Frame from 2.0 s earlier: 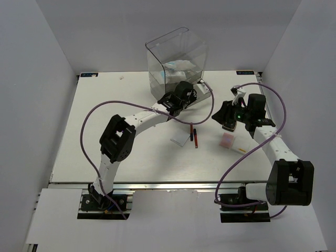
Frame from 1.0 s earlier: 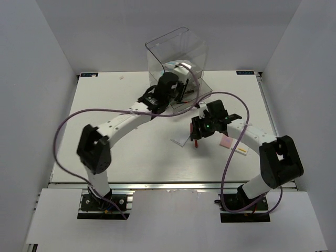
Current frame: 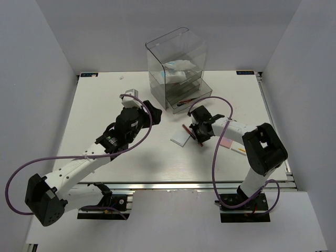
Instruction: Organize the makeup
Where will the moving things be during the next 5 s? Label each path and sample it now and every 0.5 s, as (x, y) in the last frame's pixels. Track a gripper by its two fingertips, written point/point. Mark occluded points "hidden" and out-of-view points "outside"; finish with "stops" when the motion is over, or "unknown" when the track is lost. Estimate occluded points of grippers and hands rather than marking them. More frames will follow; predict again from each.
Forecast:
red lip gloss with black cap: (198, 139) (203, 117) (193, 92) (189, 93) (189, 87) (189, 89) (191, 95) stops
brownish lip gloss with black cap: (188, 132) (187, 131) (188, 130) (189, 129) (188, 130) (188, 130) (188, 131) (191, 131) (196, 127) (190, 94) (190, 91)
robot's left gripper: (148, 113)/(161, 110) (155, 116)/(169, 114) (159, 125)/(173, 123) (159, 124)/(172, 123) (158, 123)/(165, 122) (154, 123)/(163, 121) stops
robot's right gripper: (199, 142)/(201, 141) (206, 125)/(206, 125) (197, 87)/(197, 86) (197, 88)/(197, 80) (195, 111)/(196, 106) (191, 130)/(197, 124) (188, 131)/(193, 126) (191, 129)/(193, 128) (199, 129)/(200, 128) (193, 96)/(193, 94) (192, 96)/(193, 88)

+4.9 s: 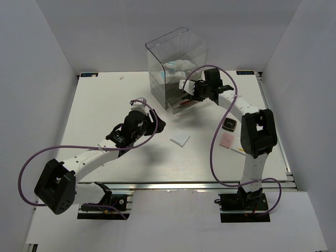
clear drawer with slim cosmetics: (186, 94) (186, 94) (184, 92) (179, 87) (176, 85) stops
smoky clear drawer: (176, 91) (176, 91) (176, 91) (176, 91) (176, 91) (176, 91) (176, 91) (176, 91) (176, 91) (178, 93) (184, 97)
red lip gloss with black cap: (190, 96) (190, 96) (189, 94) hidden hidden hidden hidden hidden hidden (180, 90) (180, 90)
robot's right gripper: (192, 96)/(193, 88) (201, 102)/(201, 102) (194, 104)/(194, 103) (188, 100)/(189, 91) (187, 101)/(189, 88) (192, 100)/(194, 97) (182, 98)/(188, 101) (182, 96)/(185, 99) (182, 95)/(184, 97) (183, 95)/(183, 95) (194, 105)/(194, 105)

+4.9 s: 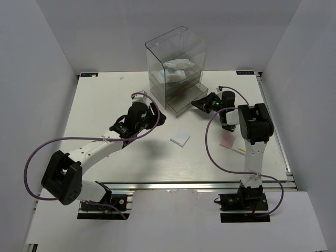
robot's left gripper: (155, 120)/(165, 117) (162, 128)/(175, 128) (165, 130)/(179, 134) (169, 131)/(183, 136) (172, 129)/(186, 135) (176, 131)/(189, 138) (177, 134)/(189, 142) (178, 128)/(190, 135) (191, 82)/(205, 87) (187, 85)/(198, 93) (184, 84)/(196, 92)
robot's right gripper: (193, 103)/(193, 103) (194, 107)/(196, 109) (195, 111)/(202, 115) (207, 113)/(217, 104) (212, 114)/(223, 106) (214, 116)/(226, 109) (215, 117)/(226, 110) (221, 116)/(233, 110) (226, 114)/(239, 109) (227, 115)/(240, 110) (226, 119)/(239, 113)

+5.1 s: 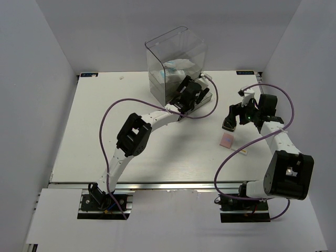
black square compact: (229, 124) (229, 124) (229, 124) (229, 124) (225, 122) (200, 100) (195, 95) (197, 98) stops
robot's left gripper: (184, 84)/(196, 92) (184, 90)/(194, 96) (175, 88)/(190, 92) (157, 112)/(172, 113) (152, 117)/(167, 116) (147, 119)/(162, 117) (142, 122)/(157, 119) (143, 123)/(157, 119) (146, 121)/(162, 118) (149, 123)/(165, 121) (149, 125)/(165, 123)
robot's right gripper: (226, 119)/(239, 113) (227, 122)/(240, 118) (226, 121)/(240, 124) (222, 124)/(237, 127) (222, 125)/(235, 126) (195, 102)/(204, 94) (190, 98)/(199, 90) (193, 104)/(201, 93) (217, 129)/(225, 117) (228, 150)/(238, 140) (232, 152)/(243, 142)

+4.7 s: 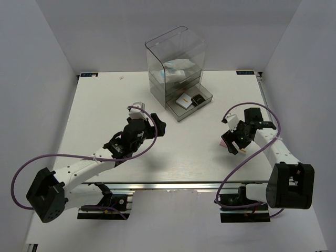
white palette with yellow label: (240, 147) (240, 146) (240, 146) (228, 134) (208, 113) (192, 100) (184, 104) (182, 107) stops
robot's left gripper: (149, 125)/(165, 123) (149, 125)/(165, 123) (150, 125)/(165, 124) (152, 126)/(167, 125) (156, 124)/(171, 123) (154, 122)/(170, 121) (153, 123)/(168, 121) (152, 123)/(168, 122) (151, 124)/(167, 123) stops
robot's right gripper: (229, 151)/(240, 142) (234, 152)/(244, 140) (237, 148)/(245, 136) (237, 147)/(244, 136) (224, 112)/(232, 102) (183, 96)/(191, 88) (179, 98)/(189, 90) (193, 116)/(199, 104) (216, 146)/(224, 134) (219, 144)/(226, 132) (219, 144)/(224, 134)

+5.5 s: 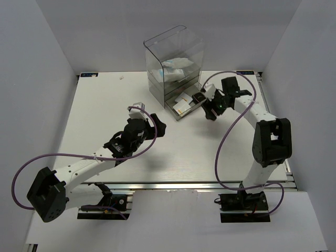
smoky clear drawer: (186, 100) (186, 100) (186, 100) (186, 100) (186, 99) (182, 96) (174, 89) (172, 87) stops
pale grey square palette: (184, 100) (184, 100) (184, 100) (184, 100) (183, 99) (179, 96) (173, 91) hidden hidden hidden hidden
black square compact: (198, 98) (198, 98) (200, 97) (200, 97) (199, 96) (194, 90) (188, 87) (185, 85) stops
white palette with yellow label: (182, 107) (182, 107) (181, 108) (181, 108) (180, 107) (177, 103) (168, 98) stops
pink square palette: (213, 113) (193, 99) (191, 102) (192, 103) (191, 102) (186, 97) (179, 93) stops
robot's left gripper: (150, 127)/(165, 124) (148, 124)/(164, 122) (149, 108)/(165, 105) (148, 47)/(148, 47) (144, 43)/(144, 43) (151, 43)/(151, 43) (154, 46)/(154, 46) (154, 47)/(154, 47) (144, 47)/(153, 41) (128, 66)/(142, 61) (128, 106)/(140, 102)
robot's right gripper: (206, 118)/(214, 108) (184, 98)/(193, 90) (186, 100)/(195, 91) (205, 111)/(205, 111) (198, 116)/(198, 116) (189, 105)/(189, 105) (178, 99)/(178, 99) (175, 94)/(177, 95) (186, 102)/(194, 104) (210, 104)/(222, 97) (223, 105)/(238, 102)

